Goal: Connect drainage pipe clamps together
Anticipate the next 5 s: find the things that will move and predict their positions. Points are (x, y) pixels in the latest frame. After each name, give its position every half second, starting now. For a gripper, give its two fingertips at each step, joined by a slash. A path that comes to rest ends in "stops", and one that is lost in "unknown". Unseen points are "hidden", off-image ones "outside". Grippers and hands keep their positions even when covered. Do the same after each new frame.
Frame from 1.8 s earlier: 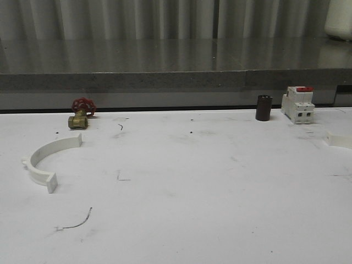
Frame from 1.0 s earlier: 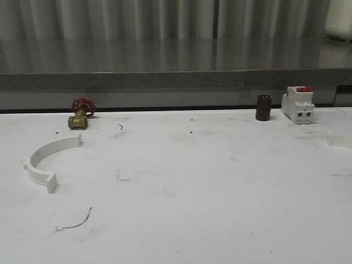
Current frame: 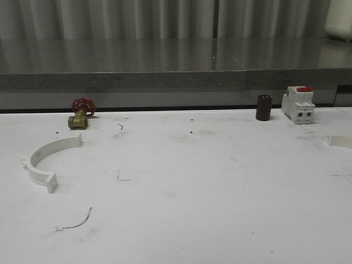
white half-ring pipe clamp: (51, 163) (51, 163) (51, 163) (51, 163) (51, 163) (52, 162) (63, 153) (87, 133) (132, 147) (175, 162) (175, 160)
robot's left gripper: outside outside outside outside (1, 143)/(32, 144) (22, 161)/(44, 161) (29, 166)/(39, 165) (63, 136)/(72, 136) (131, 129)/(141, 129) (154, 162)/(164, 162) (152, 162)/(163, 162)

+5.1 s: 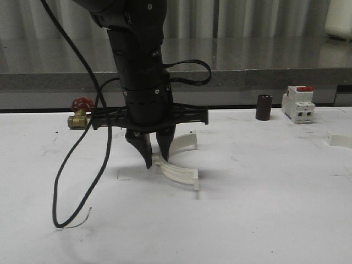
white half-ring pipe clamp: (175, 161) (175, 168) stops
white half-ring pipe clamp: (351, 158) (351, 158) (351, 158) (351, 158) (351, 158) (351, 158) (351, 158) (351, 158) (351, 158) (351, 145) (313, 118)
robot's left gripper: (152, 162)/(164, 162) (151, 160)/(169, 160) (127, 47)/(144, 49) outside outside outside stops
robot's right gripper: outside outside outside outside outside outside outside outside outside outside (338, 125)/outside

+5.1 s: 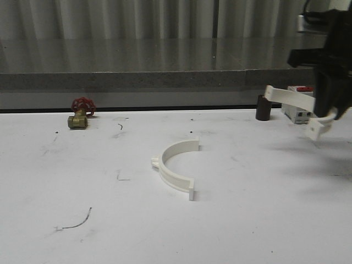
white half-ring pipe clamp: (302, 112) (239, 125) (225, 138) (224, 151) (222, 159) (220, 163) (219, 165) stops
robot's right gripper: (323, 118)/(338, 119) (253, 125)/(270, 125) (236, 140)/(251, 142) (232, 161)/(246, 162) (233, 162)/(247, 164) (231, 166)/(245, 168) (230, 165)/(244, 167) (226, 165)/(248, 167) (225, 146)/(246, 149) (278, 16)/(303, 16) outside

